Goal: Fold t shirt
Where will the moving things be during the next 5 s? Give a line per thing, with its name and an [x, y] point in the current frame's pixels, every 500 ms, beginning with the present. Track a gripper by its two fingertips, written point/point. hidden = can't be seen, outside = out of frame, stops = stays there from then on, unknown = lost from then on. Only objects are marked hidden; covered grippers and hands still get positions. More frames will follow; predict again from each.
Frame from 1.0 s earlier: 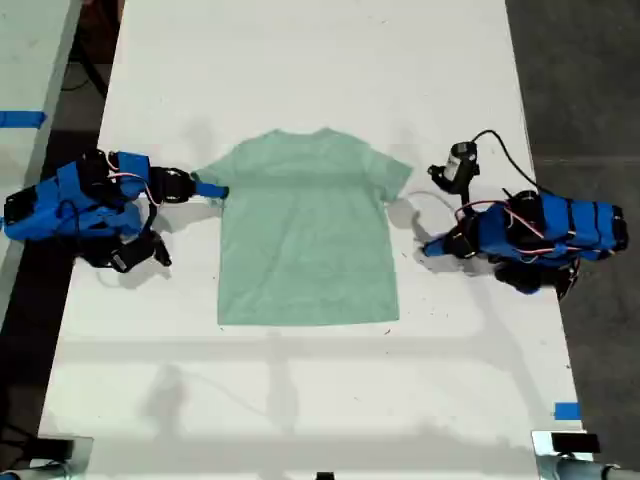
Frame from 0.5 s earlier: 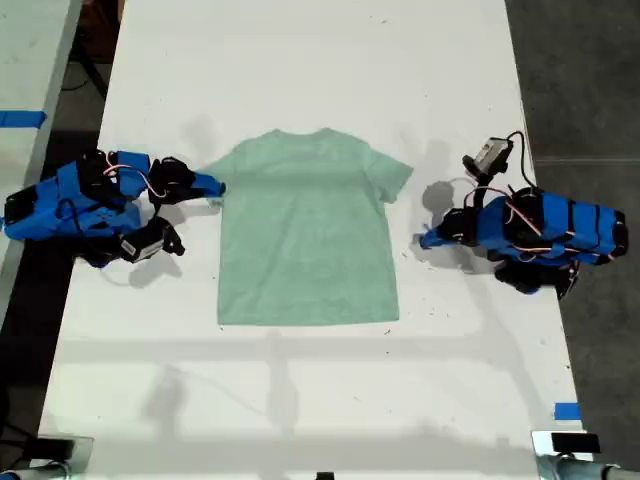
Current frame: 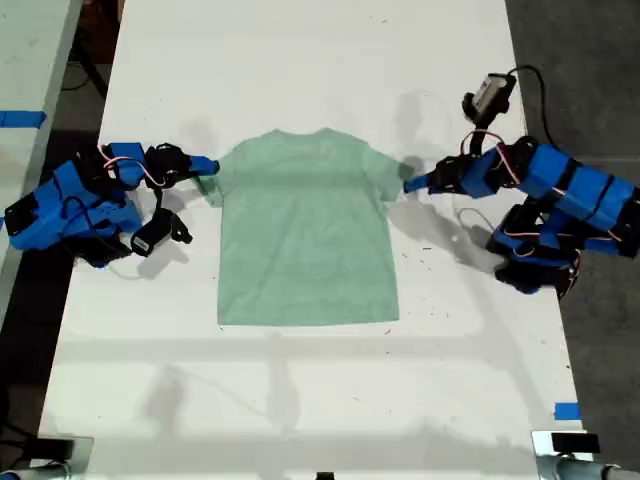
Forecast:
robot's left gripper: [219, 170]/[219, 170] [220, 172]/[220, 172] [220, 172]/[220, 172] [220, 172]/[220, 172] [220, 172]/[220, 172] [222, 166]/[222, 166] [211, 143]/[211, 143] [208, 141]/[208, 141] [206, 143]/[206, 143] stops
robot's right gripper: [429, 186]/[414, 181] [417, 172]/[403, 167] [412, 164]/[410, 163] [363, 166]/[362, 166] [321, 227]/[306, 232] [395, 221]/[393, 222] [423, 220]/[421, 220] [429, 217]/[427, 218] [436, 217]/[436, 217] [432, 223]/[432, 223] [432, 224]/[432, 224]

